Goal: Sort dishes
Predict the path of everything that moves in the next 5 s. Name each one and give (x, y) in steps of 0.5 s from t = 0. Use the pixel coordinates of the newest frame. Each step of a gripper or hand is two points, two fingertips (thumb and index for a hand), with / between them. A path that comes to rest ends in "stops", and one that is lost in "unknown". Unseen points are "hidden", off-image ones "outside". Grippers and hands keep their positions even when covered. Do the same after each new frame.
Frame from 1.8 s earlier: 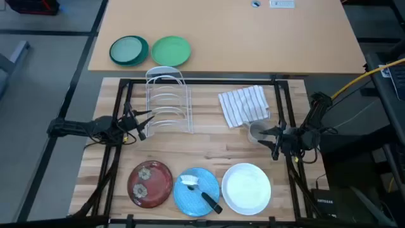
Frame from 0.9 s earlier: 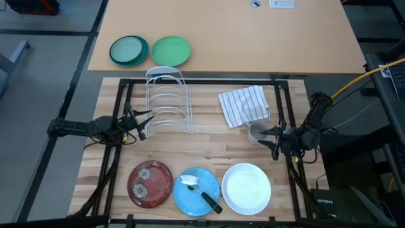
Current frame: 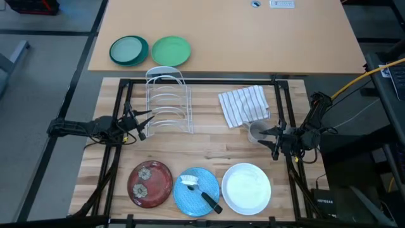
robot's left gripper: (152, 112)/(155, 117) (152, 112)/(154, 116) (151, 121)/(150, 126) (159, 141)/(157, 147) (147, 155)/(147, 160) (143, 157)/(144, 165) (142, 159)/(143, 168) (142, 163)/(142, 170) stops
robot's right gripper: (258, 141)/(260, 134) (260, 144)/(261, 136) (262, 145)/(262, 136) (262, 145)/(262, 136) (262, 145)/(262, 136) (262, 145)/(262, 136) (261, 145)/(262, 137) (262, 145)/(261, 137) (258, 149)/(258, 141) (232, 166)/(231, 158) (201, 183)/(197, 178)

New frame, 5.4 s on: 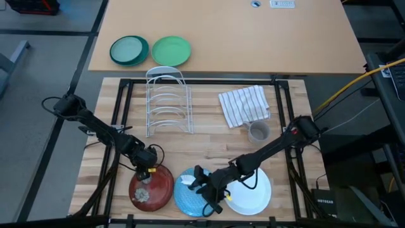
red floral plate: (151, 188) (151, 191) (154, 190) (153, 186) (148, 181) (149, 182) (151, 182) (153, 180) (155, 176) (158, 174) (159, 174)
robot's left gripper: (144, 168)/(144, 170) (145, 169)/(145, 170) (145, 170)/(145, 171) (143, 168)/(143, 168) (144, 163)/(144, 163) (144, 163)/(144, 163) (145, 164)/(145, 164) (147, 166)/(147, 166) (146, 167)/(146, 167) (147, 159)/(148, 159) (150, 149)/(152, 155)
robot's right gripper: (196, 193)/(190, 188) (189, 197)/(184, 192) (184, 196)/(180, 191) (185, 192)/(181, 187) (182, 189)/(177, 185) (170, 188)/(166, 183) (170, 183)/(166, 179) (170, 179)/(169, 179) (173, 173)/(173, 173) (175, 171)/(175, 171) (177, 172)/(177, 172)

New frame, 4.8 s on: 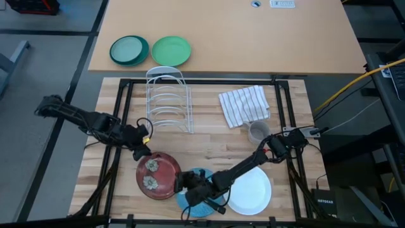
red floral plate: (159, 176) (159, 170) (154, 167) (154, 163) (155, 161) (155, 144) (154, 125) (153, 108) (160, 115) (164, 118) (165, 118)
robot's left gripper: (150, 151)/(151, 154) (150, 149)/(152, 155) (151, 150)/(152, 156) (152, 154)/(152, 156) (153, 153)/(153, 154) (149, 137)/(149, 138) (144, 107)/(144, 109) (145, 103)/(145, 104) (154, 110)/(155, 112) (158, 116)/(158, 117) (160, 117)/(161, 119)
robot's right gripper: (176, 173)/(176, 173) (177, 169)/(177, 169) (173, 166)/(173, 166) (174, 160)/(173, 160) (177, 155)/(174, 156) (186, 150)/(183, 149) (193, 130)/(191, 128) (223, 116)/(223, 108) (222, 124)/(222, 117) (212, 130)/(212, 124) (210, 138)/(210, 131)

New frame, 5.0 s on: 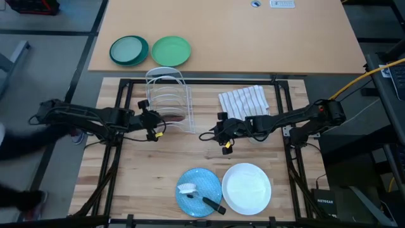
dish brush: (201, 197) (201, 197) (201, 197) (201, 197) (201, 197) (201, 197) (201, 197) (201, 197) (201, 197) (202, 195) (202, 189)
robot's left gripper: (160, 117)/(161, 119) (160, 116)/(161, 121) (162, 112)/(164, 119) (163, 112)/(165, 119) (164, 118)/(165, 125) (166, 130)/(167, 137) (174, 150)/(173, 158) (178, 157)/(177, 164) (175, 162)/(174, 169) (174, 165)/(172, 173) (174, 166)/(172, 173)
robot's right gripper: (210, 138)/(210, 131) (210, 138)/(210, 131) (210, 138)/(210, 131) (211, 146)/(209, 139) (211, 146)/(209, 139) (210, 166)/(207, 160) (214, 196)/(212, 189) (204, 202)/(204, 195) (198, 202)/(199, 195) (199, 198)/(201, 191) (198, 191)/(199, 187)

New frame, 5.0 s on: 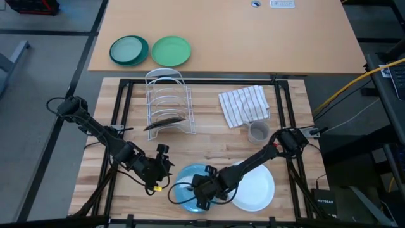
dish brush: (202, 189) (202, 179) (218, 153) (225, 115) (221, 99) (213, 104) (211, 107) stops
robot's right gripper: (198, 191)/(199, 187) (198, 181)/(199, 178) (214, 152)/(216, 149) (223, 111)/(225, 108) (219, 99)/(220, 97) (208, 107)/(210, 105) (207, 112)/(210, 107) (215, 106)/(217, 99) (212, 122)/(211, 114) (218, 167)/(214, 160) (219, 192)/(216, 187)

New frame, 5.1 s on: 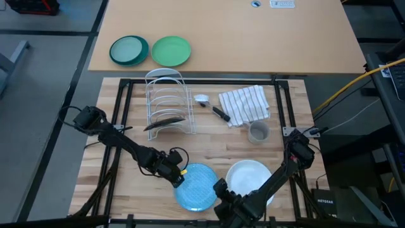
blue plate: (196, 187) (196, 187) (197, 189) (200, 191) (201, 190) (200, 174) (195, 141) (177, 102) (170, 93) (167, 99) (166, 109)
human hand: outside outside (58, 77)/(53, 86) (31, 16)/(33, 21) outside outside outside outside outside outside outside
robot's left gripper: (177, 169)/(180, 173) (178, 172)/(182, 176) (182, 178)/(185, 183) (187, 180)/(187, 181) (189, 178)/(189, 178) (189, 163)/(189, 163) (179, 134)/(179, 134) (157, 98)/(157, 98) (152, 93)/(152, 93) (150, 98)/(150, 98) (151, 108)/(151, 108)
robot's right gripper: (218, 194)/(214, 189) (215, 199)/(211, 193) (212, 193)/(209, 187) (211, 192)/(208, 186) (208, 187)/(205, 182) (212, 178)/(209, 173) (220, 172)/(217, 166) (227, 142)/(227, 135) (225, 111)/(224, 103) (228, 98)/(226, 90) (212, 106)/(209, 98)

